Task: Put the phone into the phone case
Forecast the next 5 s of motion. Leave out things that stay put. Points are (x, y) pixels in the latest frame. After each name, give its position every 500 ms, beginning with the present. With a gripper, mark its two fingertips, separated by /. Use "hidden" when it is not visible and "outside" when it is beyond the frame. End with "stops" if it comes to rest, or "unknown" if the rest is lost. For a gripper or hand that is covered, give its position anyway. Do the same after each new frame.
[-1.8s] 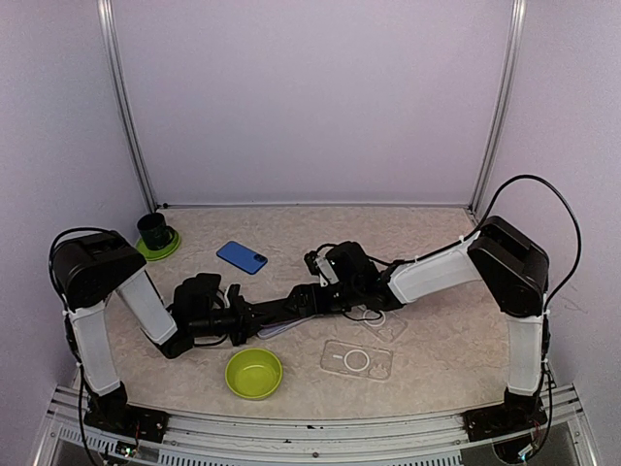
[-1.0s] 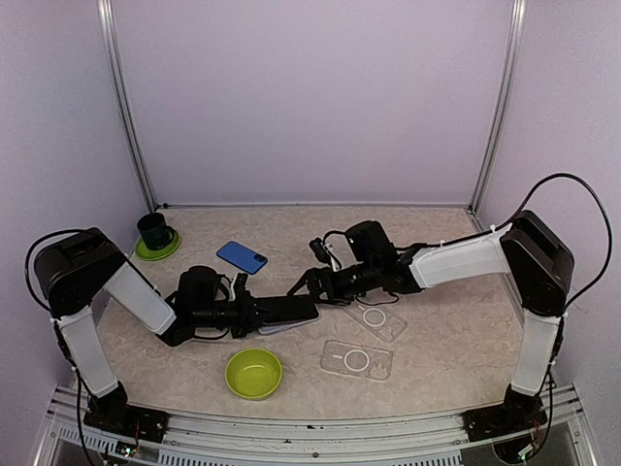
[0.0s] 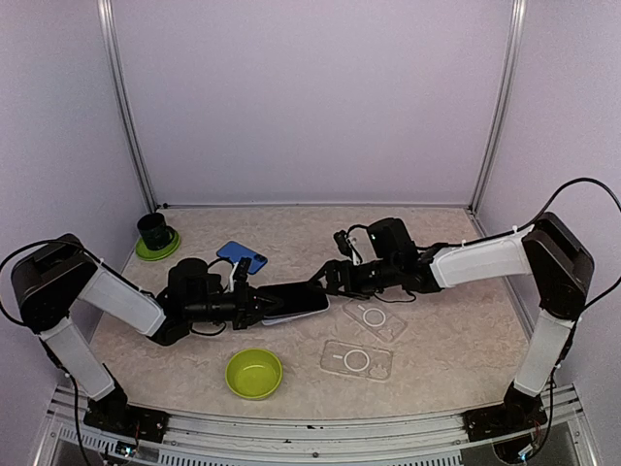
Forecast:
black-screened phone: (292, 300) (298, 301) (301, 297) (300, 293) (296, 294) (297, 305) (300, 323) (306, 325) (311, 319) (314, 312) (314, 294)
pale lavender phone case: (293, 304) (298, 304) (301, 300) (300, 294) (296, 296) (297, 305) (300, 323) (306, 325) (311, 319) (314, 312) (314, 294)
robot's left gripper: (281, 305)/(282, 304) (287, 307)/(287, 305) (289, 305)/(289, 304) (288, 299)/(288, 298) (273, 294)/(276, 290) (261, 289)/(265, 283) (252, 281)/(256, 277) (262, 301)/(267, 303) (277, 311)/(279, 314) (283, 306)/(283, 307) (267, 293)/(273, 295)
robot's right gripper: (308, 285)/(332, 290) (300, 287)/(313, 292) (300, 294)/(304, 297) (302, 287)/(303, 288) (296, 288)/(297, 289) (299, 295)/(299, 295) (302, 322)/(302, 321) (306, 317)/(306, 315) (311, 314)/(310, 311) (314, 305)/(314, 303) (320, 283)/(319, 282)

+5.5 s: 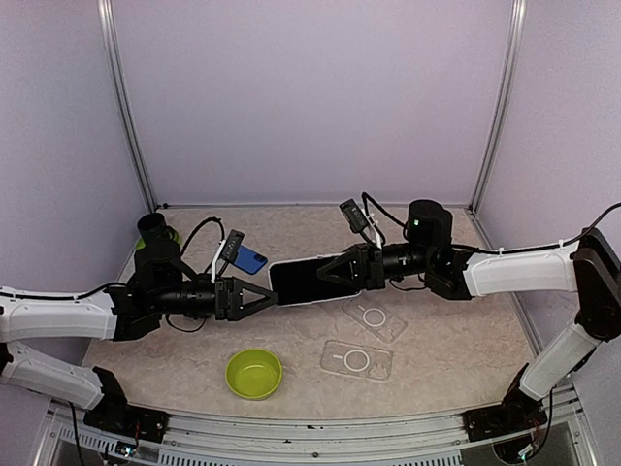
black-screened phone: (314, 280) (314, 284) (314, 288) (314, 297) (316, 298) (318, 302) (313, 321) (309, 329) (308, 333) (304, 331) (280, 293)
pale lavender phone case: (314, 280) (314, 284) (314, 288) (314, 297) (316, 298) (318, 302) (313, 321) (309, 329) (308, 333) (304, 331) (280, 293)
robot's left gripper: (272, 295)/(277, 298) (281, 304)/(282, 305) (271, 294)/(275, 294) (270, 292)/(275, 293) (275, 297)/(276, 297) (260, 283)/(262, 284) (288, 293)/(293, 300) (303, 318)/(307, 326) (304, 328)/(305, 329) (299, 323)/(300, 325) (273, 288)/(274, 289)
robot's right gripper: (319, 272)/(318, 271) (316, 279)/(316, 277) (315, 282)/(315, 281) (314, 290)/(314, 289) (316, 290)/(316, 289) (322, 295)/(322, 294) (313, 315)/(312, 314) (309, 323)/(308, 322) (310, 325)/(309, 324) (316, 300)/(314, 288) (331, 271)/(335, 263)

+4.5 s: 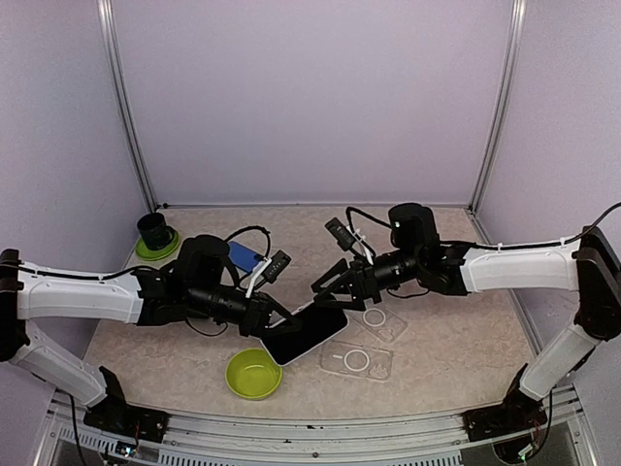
black-screened phone: (305, 332) (281, 294) (265, 275) (261, 269) (262, 272) (312, 241) (379, 220) (421, 241) (438, 254) stops
pale lavender phone case: (305, 332) (281, 294) (265, 275) (261, 269) (262, 272) (312, 241) (379, 220) (421, 241) (438, 254) stops
robot's left gripper: (299, 323)/(300, 325) (273, 288)/(274, 289) (256, 276)/(257, 276) (252, 269)/(252, 269) (254, 270)/(254, 270) (251, 270)/(254, 271) (244, 278)/(255, 281) (244, 283)/(256, 285) stops
robot's right gripper: (316, 300)/(314, 288) (331, 271)/(335, 263) (308, 287)/(308, 279) (281, 287)/(280, 281) (273, 282)/(273, 282) (314, 256)/(314, 256) (402, 241)/(403, 241) (437, 245)/(440, 245) (444, 259)/(447, 259) (443, 256)/(446, 256) (440, 250)/(443, 250)

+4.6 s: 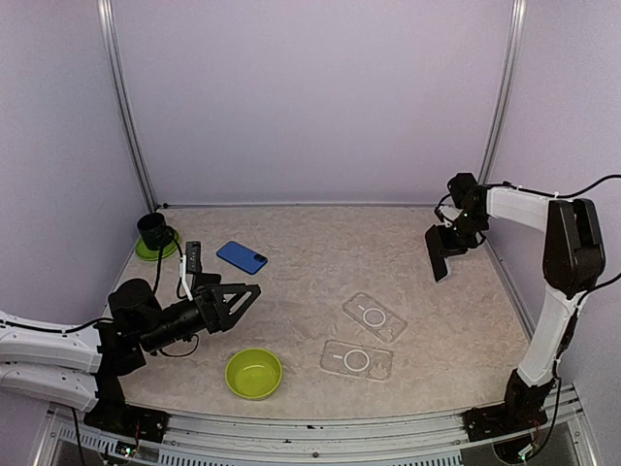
robot's left gripper: (245, 286)/(258, 288) (244, 284)/(257, 285) (243, 283)/(255, 283) (243, 282)/(253, 281) (237, 282)/(246, 281) (238, 284)/(247, 282) (248, 283)/(266, 281) (230, 252)/(271, 254) (178, 257)/(213, 247) (167, 274)/(204, 260) (164, 281)/(202, 268)
robot's right gripper: (443, 254)/(445, 254) (439, 249)/(443, 249) (440, 249)/(445, 249) (441, 249)/(446, 249) (445, 259)/(459, 257) (443, 264)/(468, 261) (433, 231)/(466, 226) (405, 244)/(437, 231) (399, 266)/(428, 255) (382, 299)/(411, 285) (381, 302)/(409, 289)

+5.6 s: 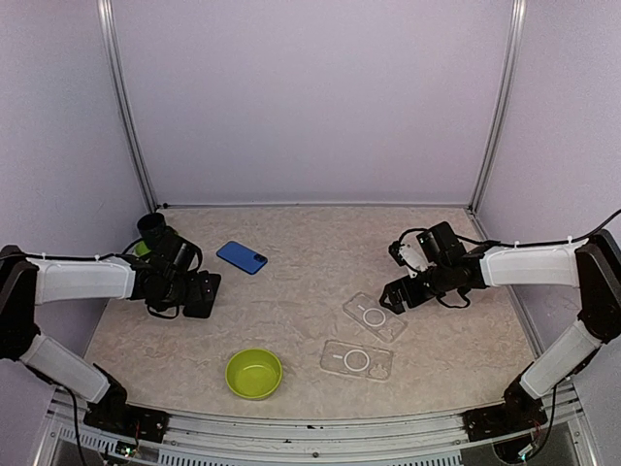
all-black phone: (202, 295) (202, 295) (204, 296) (229, 301) (263, 303) (277, 305) (285, 307) (294, 308) stops
robot's left gripper: (172, 298)/(208, 290) (181, 308)/(216, 301) (185, 310)/(215, 306) (206, 315)/(236, 312) (247, 321)/(276, 315) (259, 322)/(291, 315) (274, 324)/(311, 318) (280, 320)/(318, 319) (220, 276)/(258, 269) (204, 278)/(241, 269) (206, 281)/(243, 272)
robot's right gripper: (381, 303)/(409, 289) (382, 307)/(410, 293) (382, 308)/(411, 295) (382, 307)/(411, 294) (381, 307)/(410, 294) (373, 306)/(402, 292) (372, 307)/(400, 292) (348, 306)/(376, 289) (301, 316)/(331, 296) (294, 321)/(325, 303) (289, 323)/(320, 306)

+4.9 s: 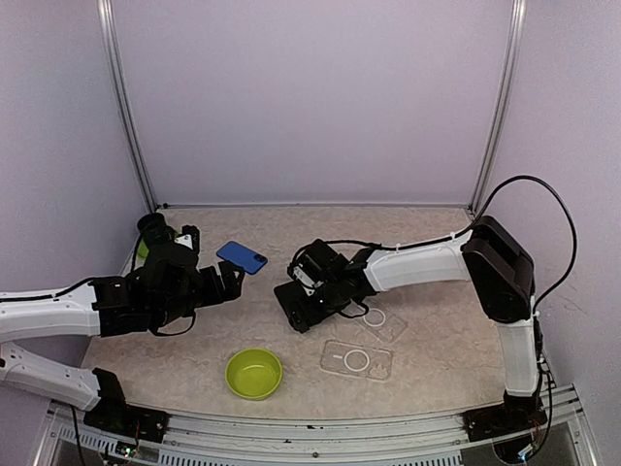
robot's left gripper: (205, 280)/(243, 271) (208, 282)/(246, 273) (208, 284)/(246, 275) (208, 286)/(245, 278) (206, 289)/(242, 280) (205, 292)/(241, 282) (204, 296)/(240, 287) (207, 300)/(242, 291) (209, 300)/(244, 291) (215, 291)/(248, 285) (239, 291)/(265, 285)
robot's right gripper: (291, 324)/(322, 306) (288, 322)/(321, 306) (285, 319)/(320, 306) (282, 319)/(313, 306) (285, 319)/(311, 307) (293, 329)/(316, 312) (294, 324)/(315, 305) (289, 323)/(310, 303) (288, 320)/(308, 299) stops

